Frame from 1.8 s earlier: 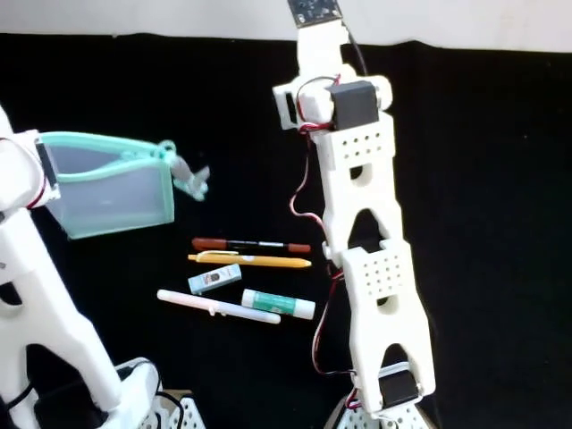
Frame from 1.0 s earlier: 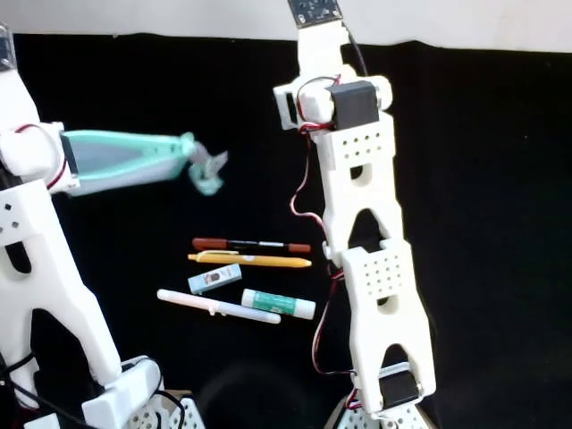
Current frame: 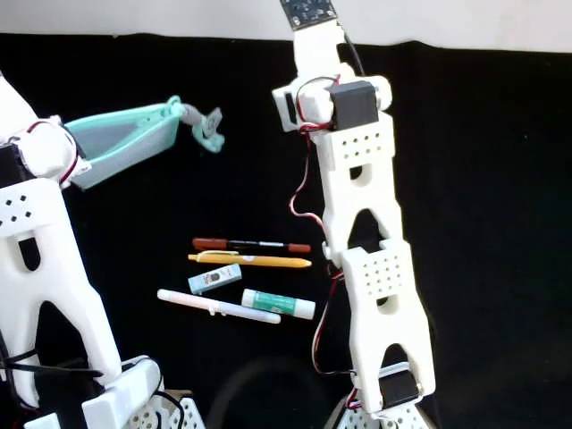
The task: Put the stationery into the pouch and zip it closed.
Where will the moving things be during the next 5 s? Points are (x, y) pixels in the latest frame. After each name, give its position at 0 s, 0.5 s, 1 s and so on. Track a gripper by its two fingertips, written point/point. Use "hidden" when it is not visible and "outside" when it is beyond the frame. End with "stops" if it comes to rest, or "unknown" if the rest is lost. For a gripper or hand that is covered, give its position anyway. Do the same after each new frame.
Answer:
right gripper: (315, 139)/(322, 138) (287, 137)/(294, 134) (290, 163)/(298, 159) (253, 217)/(261, 210) (239, 260)/(248, 241) (227, 285)/(225, 255) (225, 287)/(221, 259) (222, 289)/(218, 264) (219, 290)/(215, 269) (219, 284)/(219, 268) (225, 270)/(232, 257)

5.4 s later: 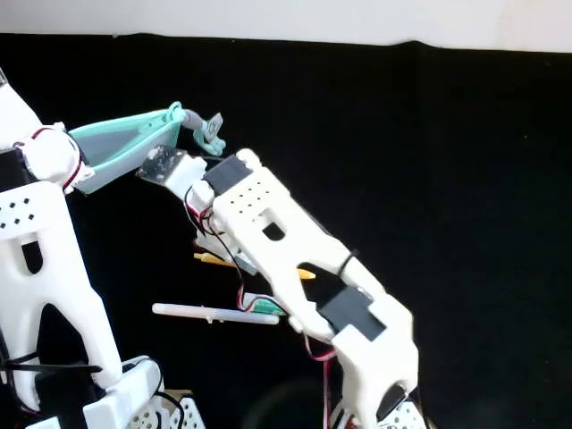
translucent mint zipper pouch: (123, 147) (123, 147) (123, 147) (125, 147) (125, 147) (122, 146) (109, 137) (107, 133) (120, 137) (128, 140) (143, 136)
light blue eraser: (239, 256) hidden (189, 186) (139, 99) (116, 82) (101, 108) (80, 107) (73, 107) hidden hidden hidden
left gripper: (77, 165)/(72, 156) (77, 165)/(72, 156) (77, 165)/(72, 156) (80, 164)/(76, 156) (80, 164)/(76, 156) (79, 164)/(74, 155) (71, 163)/(66, 154) (69, 163)/(65, 154) (75, 162)/(70, 153) (82, 161)/(77, 152) (95, 152)/(90, 143)
right gripper: (230, 259)/(242, 248) (233, 246)/(247, 234) (183, 196)/(199, 184) (132, 112)/(154, 102) (106, 94)/(129, 85) (91, 117)/(113, 108) (71, 117)/(91, 108) (67, 121)/(89, 110) (89, 128)/(115, 112) (129, 104)/(151, 92) (175, 89)/(195, 80)

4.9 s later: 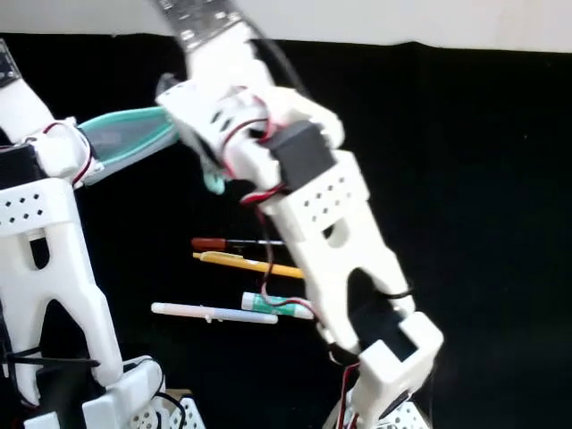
translucent mint zipper pouch: (135, 143) (174, 107) (190, 116) (187, 119) stops
green and white glue stick: (278, 306) (278, 306) (278, 306) (278, 306) (278, 306) hidden hidden (279, 300) (282, 289) (285, 266) (289, 264)
yellow pen: (254, 265) (254, 265) (254, 265) (254, 265) (254, 265) (254, 265) (254, 265) hidden (250, 269) (275, 228) (273, 234)
brown and black marker: (251, 244) (251, 244) (251, 244) (251, 244) (251, 244) (251, 244) (251, 244) (251, 244) hidden hidden (269, 214)
left gripper: (88, 160)/(83, 151) (123, 122)/(120, 112) (144, 116)/(140, 106) (139, 116)/(135, 106) (135, 116)/(132, 106) stops
right gripper: (160, 85)/(181, 75) (237, 106)/(252, 99) (263, 122)/(279, 116) (263, 169)/(278, 160) (270, 227)/(282, 210) (274, 270)/(282, 248) (273, 300)/(278, 275) (272, 310)/(276, 287) (271, 296)/(279, 277) (273, 270)/(285, 255) (275, 266)/(288, 250)

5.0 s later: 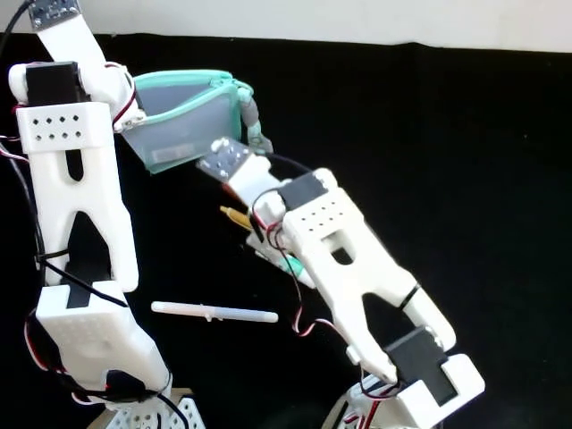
green and white glue stick: (289, 264) (291, 267) hidden hidden (293, 254) (286, 172) (251, 104) (203, 68) (156, 31) (160, 47) (175, 107)
right gripper: (275, 266)/(288, 250) (276, 270)/(292, 252) (277, 273)/(295, 256) (277, 273)/(294, 259) (281, 252)/(298, 242) (275, 176)/(295, 170) (239, 114)/(262, 107) (191, 78)/(216, 70) (143, 42)/(171, 33) (147, 59)/(175, 50) (155, 75)/(185, 65)

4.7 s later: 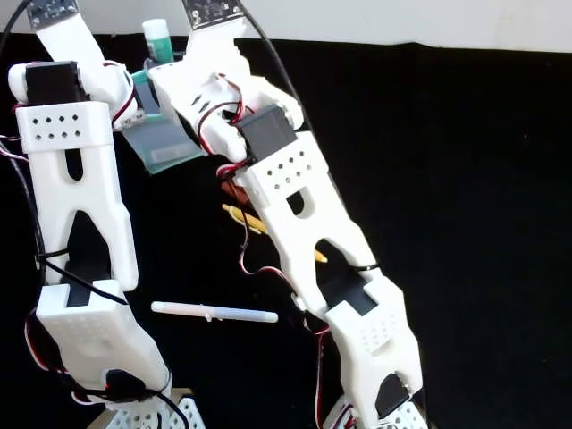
green and white glue stick: (162, 53) (183, 144) stops
right gripper: (148, 65)/(176, 57) (159, 82)/(191, 70) (190, 98)/(218, 85) (209, 136)/(232, 122) (217, 183)/(238, 167) (227, 231)/(244, 213) (234, 276)/(249, 256) (225, 299)/(234, 275) (213, 316)/(219, 291) (197, 320)/(205, 296) (188, 321)/(195, 301)

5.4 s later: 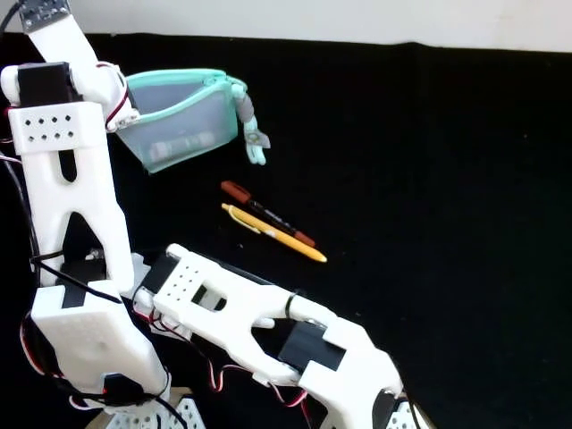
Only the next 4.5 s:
pastel white pen: (211, 317) (211, 312) (243, 272) (275, 233) (298, 183) (277, 97) (224, 37) (175, 19) (162, 53) (148, 116)
right gripper: (188, 322)/(191, 309) (189, 313)/(194, 302) (226, 265)/(233, 258) (263, 218)/(272, 213) (289, 161)/(302, 159) (264, 72)/(281, 70) (207, 9)/(227, 4) (162, 7)/(181, 6) (152, 45)/(172, 39) (146, 90)/(168, 78)

